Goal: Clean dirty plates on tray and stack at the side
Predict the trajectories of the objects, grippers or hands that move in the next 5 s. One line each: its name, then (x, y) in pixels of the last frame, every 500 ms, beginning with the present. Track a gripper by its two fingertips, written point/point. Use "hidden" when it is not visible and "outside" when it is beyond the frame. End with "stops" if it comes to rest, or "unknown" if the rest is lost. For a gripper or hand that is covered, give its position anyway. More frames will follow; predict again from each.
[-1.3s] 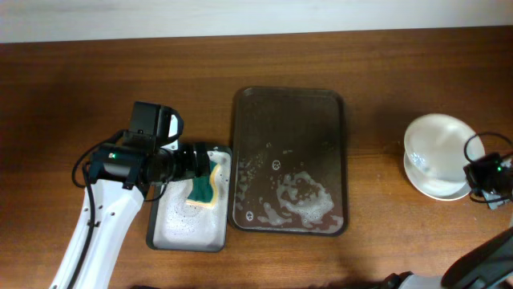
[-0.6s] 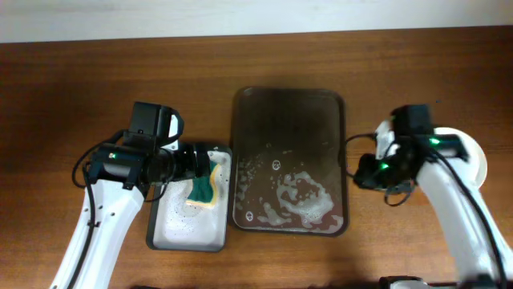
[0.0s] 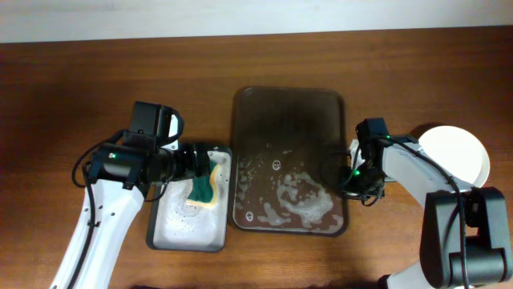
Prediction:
large dark soapy tray: (289, 161) (303, 149) stops
robot's right gripper: (346, 196)/(346, 196) (361, 181)/(361, 181) (362, 187)/(362, 187) (349, 157)/(365, 155) (357, 163)/(357, 163) (355, 166)/(363, 166) (423, 165)/(423, 165) (386, 154)/(387, 154) (316, 171)/(351, 148) (359, 184)/(406, 169) (346, 176)/(388, 167)

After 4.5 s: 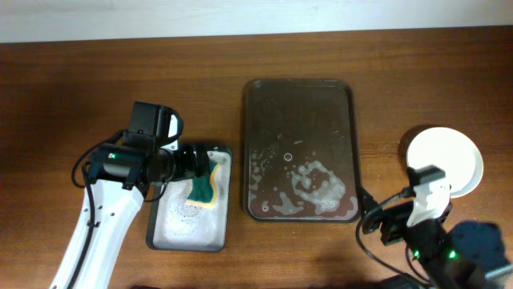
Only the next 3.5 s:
robot's left gripper: (168, 167)/(209, 160) (168, 167)/(209, 159) (167, 168)/(208, 160) (132, 171)/(177, 168) (141, 183)/(181, 182) stops
robot's right gripper: (359, 184)/(406, 169) (346, 176)/(388, 167) (342, 181)/(382, 172) stops

